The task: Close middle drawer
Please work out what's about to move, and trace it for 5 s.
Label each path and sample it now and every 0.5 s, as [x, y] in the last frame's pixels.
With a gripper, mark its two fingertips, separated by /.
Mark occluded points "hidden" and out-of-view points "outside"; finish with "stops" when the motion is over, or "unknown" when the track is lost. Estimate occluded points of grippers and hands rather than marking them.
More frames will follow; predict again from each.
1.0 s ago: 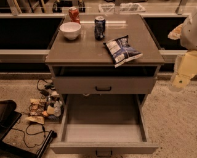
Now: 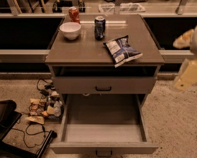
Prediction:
gray drawer with black handle: [104, 125] [104, 125] [104, 125] [104, 125] [104, 125] [104, 125] [104, 125] [104, 125] [104, 125] [104, 122] [104, 119]
robot gripper: [174, 45]/[174, 89] [175, 84]/[173, 100] [172, 104]/[171, 111] [168, 116]/[167, 122] [163, 123]/[162, 128] [155, 140]/[154, 144] [147, 153]/[146, 156] [143, 157]/[143, 157] [135, 157]/[135, 157] [130, 152]/[129, 155] [127, 147]/[127, 150]

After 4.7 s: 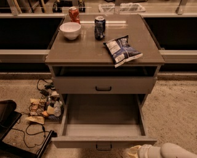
gray drawer with black handle: [104, 120] [104, 118] [104, 115] [103, 109] [103, 103] [103, 103] [103, 102] [103, 96] [103, 94] stops
robot gripper: [128, 150]/[127, 153] [127, 145]/[126, 149] [126, 141]/[125, 144] [125, 134]/[125, 136] [128, 123]/[128, 126] [126, 122]/[127, 125] [124, 121]/[125, 124] [125, 117]/[126, 120] [126, 112]/[127, 115] [127, 110]/[128, 113] [127, 114]/[127, 116]

